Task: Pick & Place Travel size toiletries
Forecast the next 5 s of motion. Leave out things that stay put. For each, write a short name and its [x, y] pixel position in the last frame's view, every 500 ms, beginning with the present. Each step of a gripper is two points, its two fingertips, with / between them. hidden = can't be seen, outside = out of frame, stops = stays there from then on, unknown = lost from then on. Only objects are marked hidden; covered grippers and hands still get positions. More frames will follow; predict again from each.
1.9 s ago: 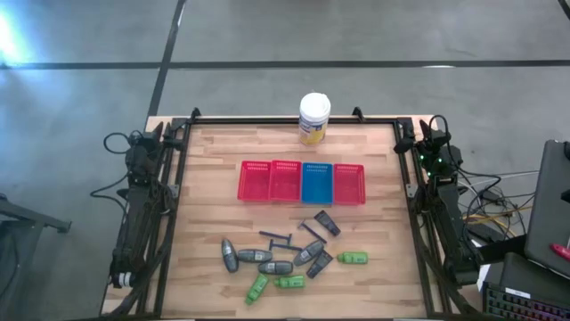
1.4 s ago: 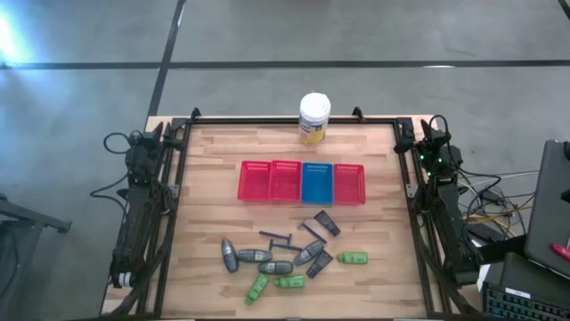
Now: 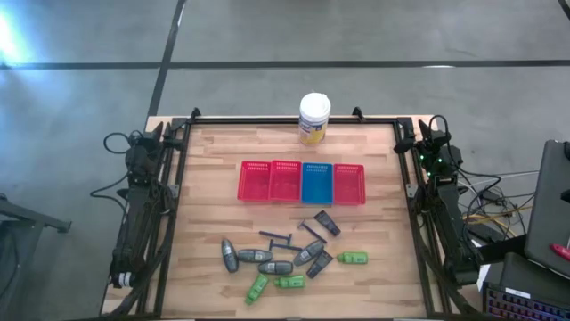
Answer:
robot's right gripper: [406, 122]/[418, 121] [407, 122]/[418, 121] [406, 122]/[418, 121] [405, 123]/[419, 121] [403, 123]/[421, 121] [412, 119]/[424, 123] [398, 125]/[391, 124] [348, 181]/[349, 181] [351, 244]/[356, 236] [362, 269]/[366, 258] [372, 264]/[374, 252]

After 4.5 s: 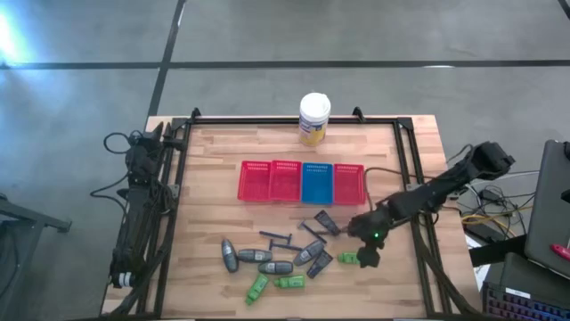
green travel bottle: [353, 258] [352, 258] [352, 259] [350, 257] [350, 256] [353, 257] [351, 258] hidden [352, 176] [348, 179] [344, 183]
robot's right gripper: [362, 269]/[366, 258] [372, 264]/[374, 252] [376, 270]/[379, 259] [373, 274]/[379, 265] [351, 270]/[366, 264] [344, 269]/[359, 256] [347, 268]/[355, 255] [345, 250]/[349, 246] [349, 192]/[356, 193] [344, 189]/[353, 189] [337, 180]/[352, 179]

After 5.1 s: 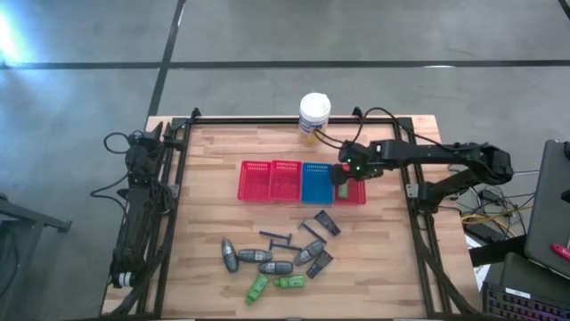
robot's left gripper: [164, 123]/[169, 124] [169, 125]/[170, 123] [177, 117]/[178, 117] [220, 134]/[222, 136] [238, 182]/[239, 184] [230, 208]/[232, 210] [227, 242]/[224, 247] [233, 257]/[228, 261] [235, 258]/[230, 261] [240, 250]/[230, 260] [237, 257]/[224, 266]
robot's right gripper: [335, 179]/[350, 176] [335, 180]/[349, 177] [335, 182]/[349, 178] [334, 185]/[348, 179] [335, 187]/[347, 180] [335, 188]/[347, 180] [335, 190]/[347, 178] [339, 191]/[349, 179] stops

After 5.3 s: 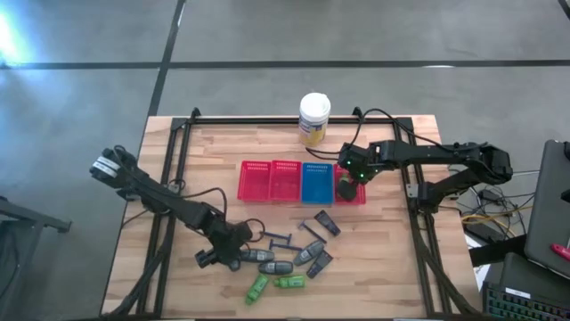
grey travel bottle: [232, 255] [234, 253] [237, 243] [245, 211] [247, 199] [249, 186] stops
robot's left gripper: [239, 256]/[227, 264] [240, 258]/[229, 265] [238, 252]/[231, 262] [246, 196]/[254, 199] [247, 170]/[256, 170] [245, 172]/[257, 172] [255, 169]/[265, 174] [256, 225]/[251, 238] [261, 245]/[255, 258] [261, 248]/[257, 261] [259, 246]/[255, 263]
robot's right gripper: [340, 190]/[351, 178] [341, 191]/[351, 178] [342, 191]/[351, 178] [341, 186]/[351, 172] [341, 181]/[350, 167] [340, 181]/[351, 166] [340, 180]/[350, 167] [341, 181]/[351, 167] [342, 182]/[353, 168] [344, 183]/[353, 168] [348, 187]/[357, 171]

